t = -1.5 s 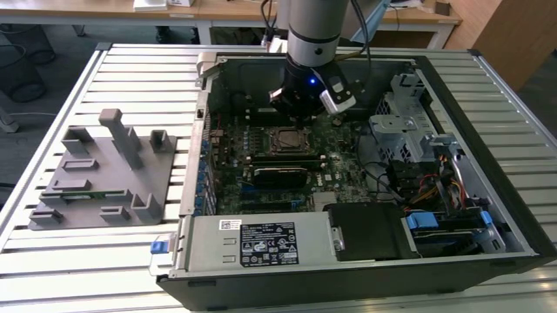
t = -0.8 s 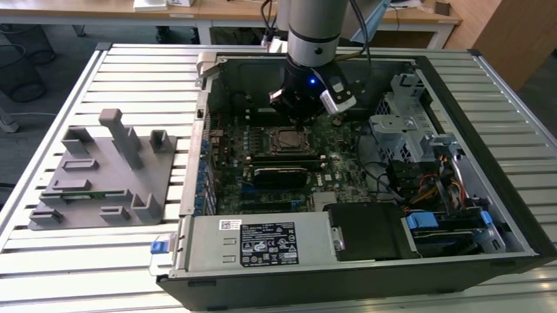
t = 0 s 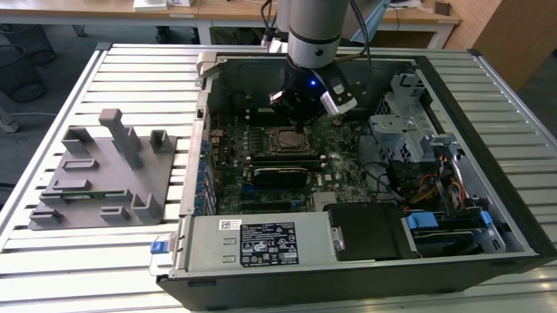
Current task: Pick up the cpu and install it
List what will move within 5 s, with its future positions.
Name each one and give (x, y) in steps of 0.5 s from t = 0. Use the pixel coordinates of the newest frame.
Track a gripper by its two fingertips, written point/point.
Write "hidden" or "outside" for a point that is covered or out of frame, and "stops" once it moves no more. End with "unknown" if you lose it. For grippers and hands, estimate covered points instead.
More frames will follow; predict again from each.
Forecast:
gripper: (297, 134)/(296, 134) (297, 135)/(297, 135) (297, 136)/(297, 136) (297, 134)/(297, 134) (298, 135)/(297, 135) (298, 139)/(298, 139) (298, 144)/(298, 144) (297, 146)/(297, 146) stops

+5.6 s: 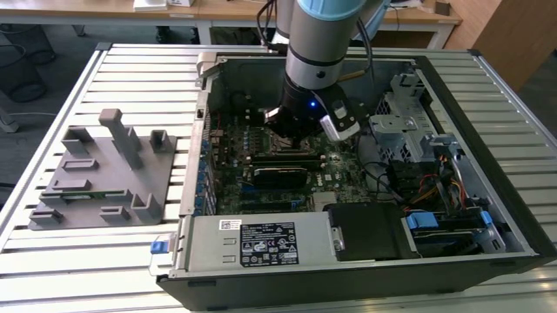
gripper: (293, 150)/(293, 150) (293, 152)/(293, 152) (289, 151)/(289, 151) (287, 151)/(286, 151) (286, 151)/(285, 151) (282, 152)/(281, 152) (279, 152)/(278, 152) stops

